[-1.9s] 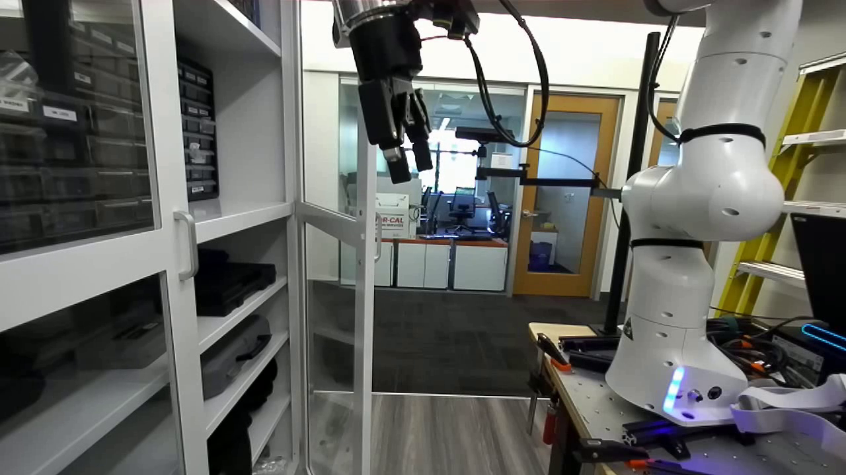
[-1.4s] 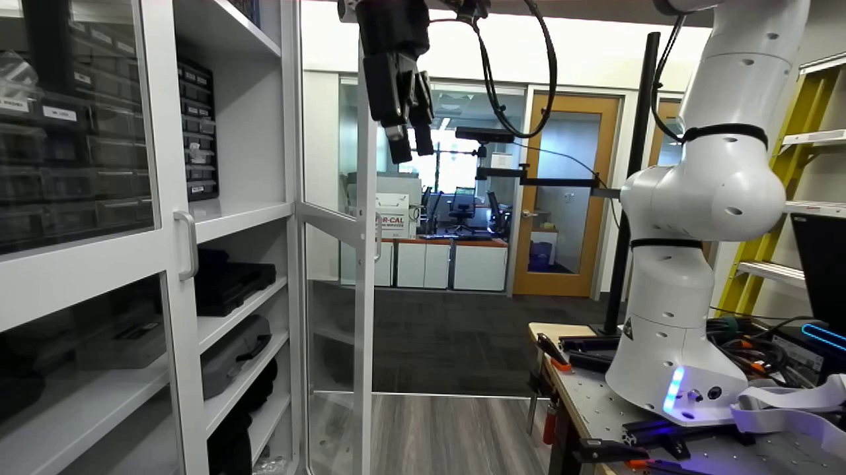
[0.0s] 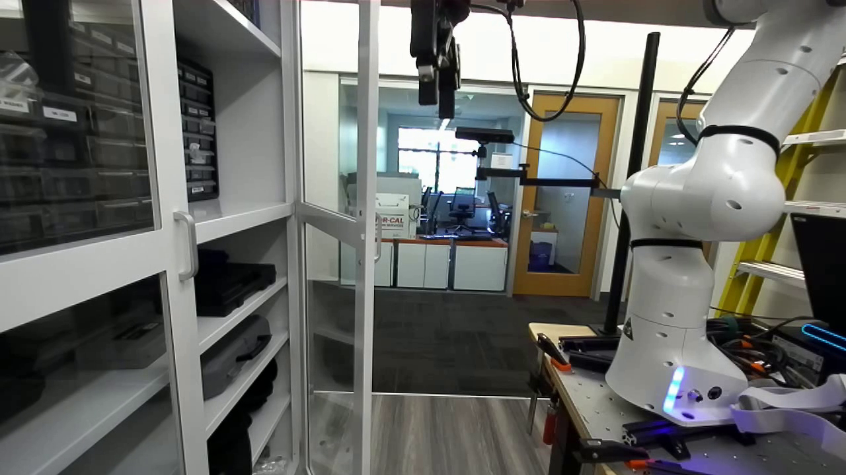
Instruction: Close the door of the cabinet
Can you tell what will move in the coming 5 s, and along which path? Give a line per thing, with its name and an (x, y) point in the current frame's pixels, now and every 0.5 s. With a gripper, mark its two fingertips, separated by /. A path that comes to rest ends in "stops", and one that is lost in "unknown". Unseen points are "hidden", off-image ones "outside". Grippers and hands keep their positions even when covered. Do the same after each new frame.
gripper: (444, 118)/(427, 105) (438, 136)/(421, 124) (430, 151)/(416, 139) (433, 165)/(427, 156) (432, 167)/(427, 158) (433, 165)/(427, 157) (429, 162)/(426, 154) (425, 166)/(427, 159) (416, 172)/(422, 169) (411, 176)/(419, 176) (408, 184)/(415, 183)

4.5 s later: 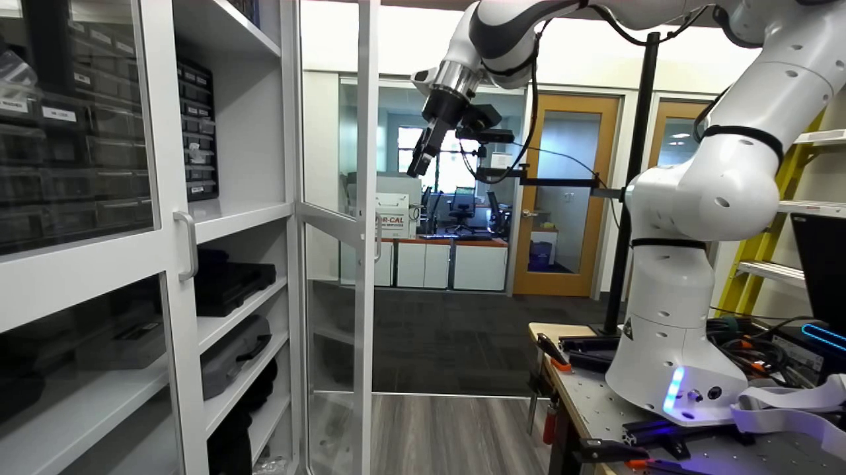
gripper: (411, 176)/(419, 175) (408, 184)/(415, 183) (407, 183)/(415, 183) (407, 186)/(417, 186) (401, 199)/(414, 199) (395, 209)/(410, 209) (385, 218)/(402, 219) (373, 217)/(392, 222) (374, 221)/(383, 225) stops

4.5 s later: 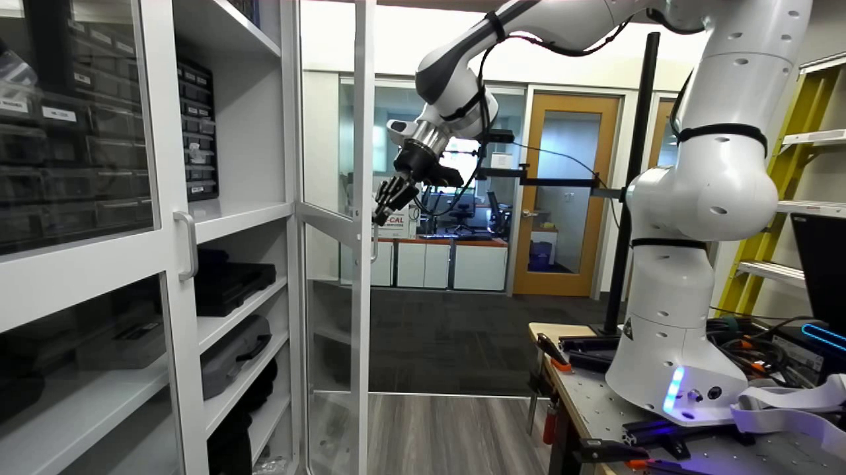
glass cabinet door with white frame: (336, 230) (331, 230) (326, 231) (317, 231) (298, 232) (274, 232) (256, 232) (248, 232) stops
gripper: (376, 223)/(379, 224) (374, 223)/(377, 224) (364, 224)/(366, 225) (345, 224)/(347, 225) (318, 224)/(319, 225) (275, 224)/(275, 225) (233, 223)/(232, 224) (219, 223)/(217, 224) (217, 223)/(215, 224) (213, 225)/(207, 230) (215, 224)/(208, 232)

